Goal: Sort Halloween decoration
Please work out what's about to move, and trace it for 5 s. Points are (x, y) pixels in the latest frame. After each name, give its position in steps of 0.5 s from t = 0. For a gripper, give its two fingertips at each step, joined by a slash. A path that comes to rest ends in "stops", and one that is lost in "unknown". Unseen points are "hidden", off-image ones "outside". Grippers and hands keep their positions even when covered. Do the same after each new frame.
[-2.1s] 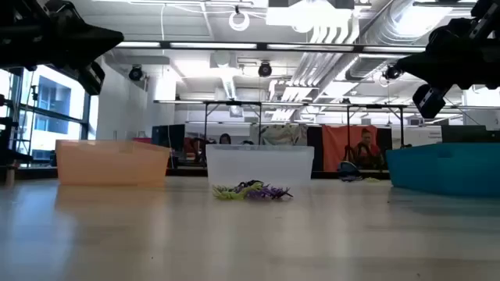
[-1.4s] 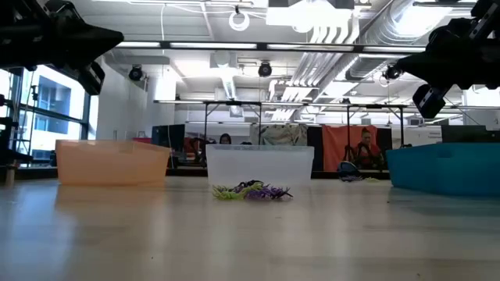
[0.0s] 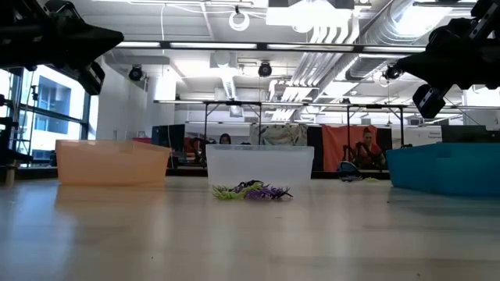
robot's left gripper: (123, 38)/(123, 38) (123, 38)/(122, 38) (123, 38)/(123, 38) (123, 38)/(123, 38) (126, 24)/(126, 23) (127, 18)/(127, 18) (160, 59)/(162, 51) (168, 69)/(173, 58) stops
robot's right gripper: (398, 67)/(398, 67) (398, 67)/(398, 67) (394, 64)/(394, 64) (386, 37)/(386, 37) (355, 48)/(358, 53) (330, 91)/(337, 95) (351, 140)/(359, 141) (345, 165)/(354, 167) (350, 176)/(358, 178) (348, 178)/(356, 180) (351, 182)/(356, 183)

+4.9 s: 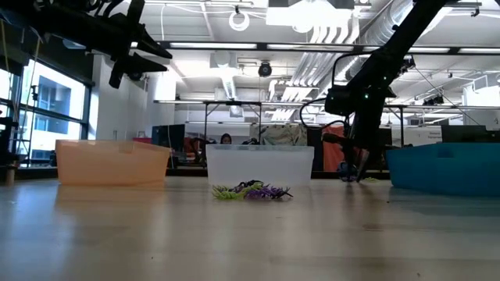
black toy spider: (350, 179) (347, 165) (336, 76) (423, 95) hidden hidden hidden hidden hidden hidden hidden
robot's left gripper: (168, 69)/(172, 59) (170, 59)/(173, 49) (171, 47)/(174, 38) (171, 48)/(174, 38) (171, 48)/(174, 37) (171, 48)/(174, 38) (171, 48)/(174, 38) (171, 47)/(174, 37) (175, 38)/(176, 27) (179, 36)/(179, 23) (180, 41)/(181, 28)
robot's right gripper: (350, 182)/(357, 183) (343, 159)/(343, 159) (332, 66)/(332, 66) (439, 96)/(439, 96) (444, 164)/(444, 164) (448, 184)/(448, 184) (447, 175)/(462, 175) (363, 80)/(376, 90) (328, 8)/(332, 26) (314, 23)/(311, 47) (313, 138)/(295, 144)

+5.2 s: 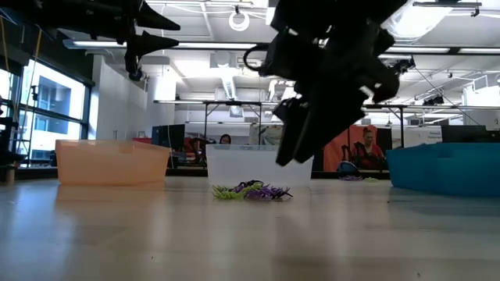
green toy centipede: (230, 194) (226, 194) (221, 194) stops
purple toy centipede: (259, 194) (253, 195) (246, 195) stops
robot's left gripper: (180, 43)/(181, 30) (180, 44)/(181, 31) (179, 46)/(180, 34) (179, 46)/(180, 34) (179, 45)/(180, 33) (179, 45)/(180, 33) (179, 45)/(180, 33) (179, 46)/(180, 35) (177, 56)/(178, 45) (176, 57)/(178, 46) (179, 43)/(179, 30)
robot's right gripper: (295, 164)/(279, 166) (289, 200)/(278, 198) (282, 201)/(282, 201) (311, 132)/(311, 132) (366, 63)/(366, 63) (368, 46)/(368, 46) (434, 120)/(434, 120) (428, 175)/(428, 175) (426, 178)/(431, 179) (403, 158)/(426, 163) (353, 43)/(361, 57)

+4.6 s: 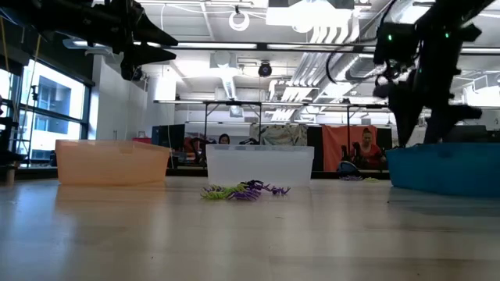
robot's left gripper: (177, 57)/(178, 45) (179, 42)/(179, 28) (180, 44)/(180, 32) (114, 41)/(108, 24) outside outside outside outside (153, 14)/(153, 14) outside outside
robot's right gripper: (401, 144)/(423, 150) (341, 14)/(346, 32) outside/(319, 6) outside/(321, 8) outside/(322, 14) (323, 6)/(325, 22) (323, 6)/(325, 22) (326, 13)/(328, 29) (324, 9)/(327, 25) outside outside

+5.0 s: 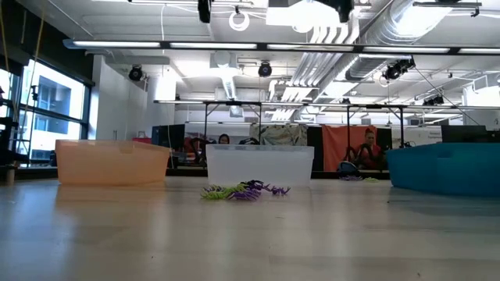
robot's left gripper: outside outside outside outside (224, 7)/outside (196, 32)/(202, 20) (196, 41)/(203, 28) (197, 40)/(203, 27) (197, 40)/(203, 27) (197, 40)/(203, 27) (196, 34)/(201, 21)
robot's right gripper: outside (246, 2)/(255, 11) (238, 2)/(247, 9) (242, 6)/(243, 7) (259, 9)/(260, 9) (348, 31)/(348, 31) (404, 78)/(404, 78) (435, 156)/(435, 156) (432, 174)/(433, 174) (424, 171)/(437, 174) (373, 89)/(386, 98)

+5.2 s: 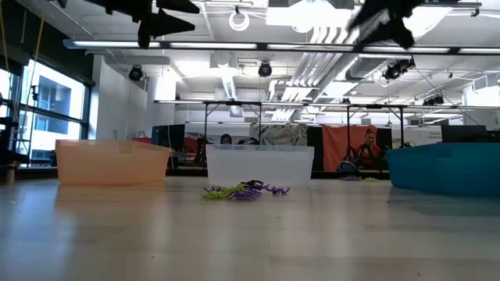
robot's left gripper: (195, 26)/(199, 12) (195, 25)/(199, 10) (195, 25)/(199, 9) (195, 25)/(199, 9) (195, 25)/(199, 9) (195, 25)/(199, 10) (195, 26)/(199, 10) (195, 25)/(199, 10) (201, 9)/outside (206, 3)/outside (205, 6)/outside
robot's right gripper: (344, 30)/(352, 44) (329, 22)/(336, 37) (340, 126)/(353, 127) (343, 168)/(353, 170) (344, 178)/(355, 179) (348, 179)/(354, 180) (345, 168)/(345, 168) (319, 108)/(319, 108) outside outside (352, 39)/(352, 39)

